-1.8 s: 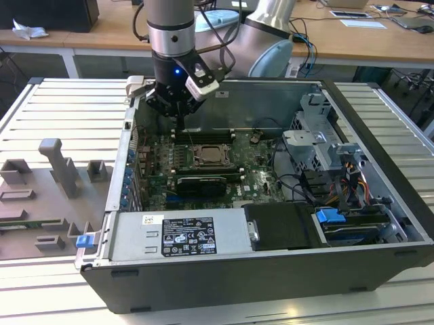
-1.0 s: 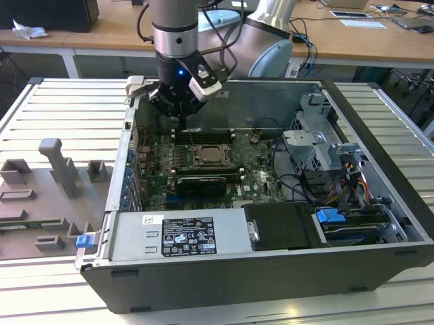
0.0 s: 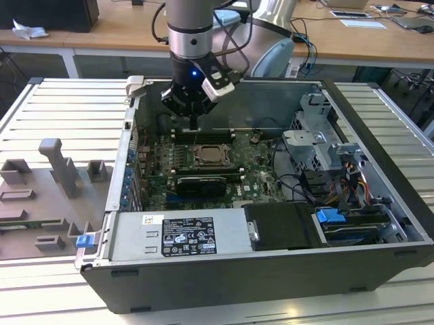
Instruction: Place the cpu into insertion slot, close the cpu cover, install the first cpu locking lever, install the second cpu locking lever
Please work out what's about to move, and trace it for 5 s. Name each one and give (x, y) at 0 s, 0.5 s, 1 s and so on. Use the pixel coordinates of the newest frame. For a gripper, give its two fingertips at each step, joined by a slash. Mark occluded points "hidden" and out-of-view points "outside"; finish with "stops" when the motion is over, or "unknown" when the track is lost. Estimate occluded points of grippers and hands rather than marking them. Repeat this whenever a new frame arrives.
first metal cpu locking lever: (197, 136) (204, 138) (207, 139) (207, 139) (207, 139) (208, 140) (208, 141) stops
gripper: (198, 130)/(198, 130) (203, 131)/(203, 131) (203, 132)/(203, 132) (205, 134)/(205, 134) (205, 136)/(205, 136) (208, 136)/(208, 136) (216, 138)/(216, 138) (217, 140)/(216, 140) (217, 142)/(217, 142) stops

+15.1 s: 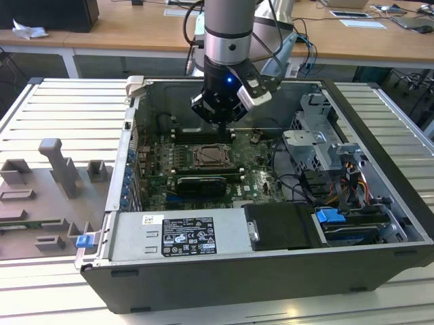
gripper: (222, 137)/(222, 137) (222, 141)/(222, 141) (223, 145)/(222, 145) (222, 150)/(222, 150) (220, 158)/(219, 158) (208, 162)/(208, 162) (202, 164)/(201, 164) (201, 164)/(201, 164) (200, 165)/(200, 165) (198, 166)/(197, 166) (196, 166)/(196, 166)

